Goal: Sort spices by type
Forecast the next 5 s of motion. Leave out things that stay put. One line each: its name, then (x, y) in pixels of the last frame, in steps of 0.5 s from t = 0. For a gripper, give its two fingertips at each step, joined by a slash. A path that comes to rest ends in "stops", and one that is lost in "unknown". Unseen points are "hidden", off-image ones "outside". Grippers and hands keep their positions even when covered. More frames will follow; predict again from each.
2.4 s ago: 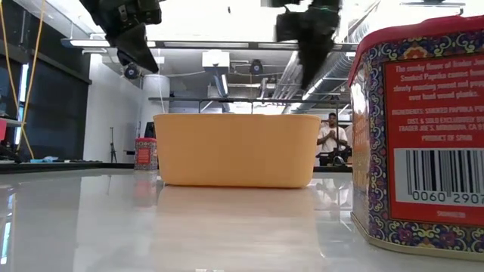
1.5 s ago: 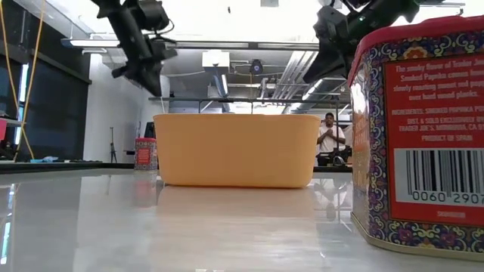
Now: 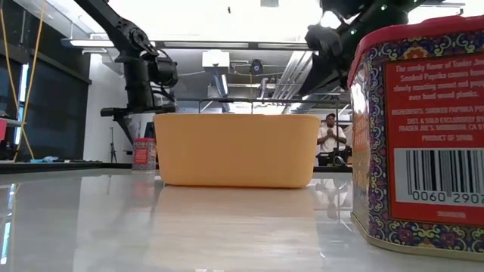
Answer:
smoked paprika tin: (144, 154) (141, 152) (139, 130) (74, 74) (9, 39) hidden hidden hidden hidden hidden hidden
robot's left gripper: (135, 143)/(156, 142) (130, 153)/(150, 152) (140, 136)/(152, 134) (61, 38)/(56, 13) outside outside outside outside outside outside outside
robot's right gripper: (299, 95)/(299, 95) (287, 96)/(287, 96) (285, 94)/(285, 94) (275, 77)/(275, 77) (258, 29)/(258, 29) (260, 23)/(260, 23) (263, 30)/(263, 30) stops

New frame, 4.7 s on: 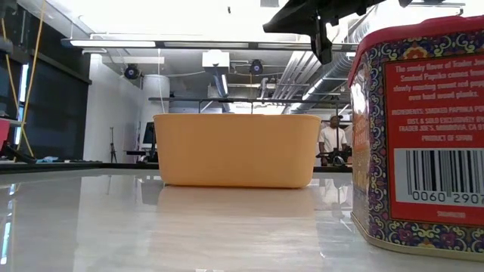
smoked paprika tin: (422, 139) (422, 139) (422, 139) (365, 139) (307, 140) (230, 141) (148, 142) (115, 142) (115, 142) (117, 142) (126, 141)
robot's left gripper: outside (21, 9)/outside (134, 2)/outside outside outside (48, 16)/(48, 16) (60, 19)/(55, 16) (160, 21)/outside (160, 59)/(99, 30) (148, 100)/(74, 84) (164, 98)/(106, 85)
robot's right gripper: (263, 30)/(263, 30) (260, 14)/(260, 14) outside outside (405, 98)/(405, 98) (180, 114)/(180, 114) (168, 37)/(168, 37) (273, 3)/(273, 3) (292, 0)/(292, 0) stops

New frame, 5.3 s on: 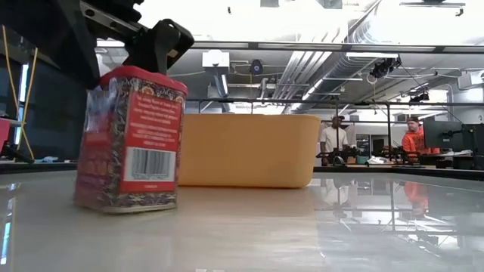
smoked paprika tin: (131, 141) (152, 144) (154, 144) (145, 65) hidden hidden hidden hidden hidden hidden hidden
robot's left gripper: (159, 99)/(98, 84) (171, 104)/(117, 91) (173, 121)/(121, 111) (156, 61)/(124, 43) outside outside outside outside outside outside outside
robot's right gripper: (290, 0)/(290, 0) outside outside outside (254, 3)/(254, 3) (250, 6)/(250, 6) (249, 3)/(249, 3) (248, 2)/(248, 2) (253, 6)/(253, 6) (289, 27)/(289, 27) (308, 23)/(308, 23)

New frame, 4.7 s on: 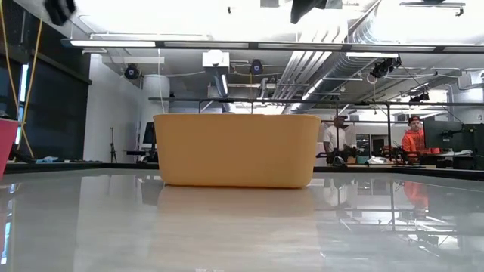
robot's left gripper: outside (130, 11)/(130, 11) (128, 38)/(128, 38) (131, 51)/(131, 51) (131, 51)/(131, 51) (131, 52)/(131, 52) (129, 61)/(129, 61) (127, 65)/(127, 64) (127, 65)/(127, 64) (97, 43)/(97, 43) (104, 50)/(104, 50)
robot's right gripper: (292, 25)/(292, 25) (328, 6)/(328, 6) outside (318, 44)/(318, 44) (349, 59)/(349, 59) (373, 59)/(373, 59) (378, 91)/(378, 91) stops

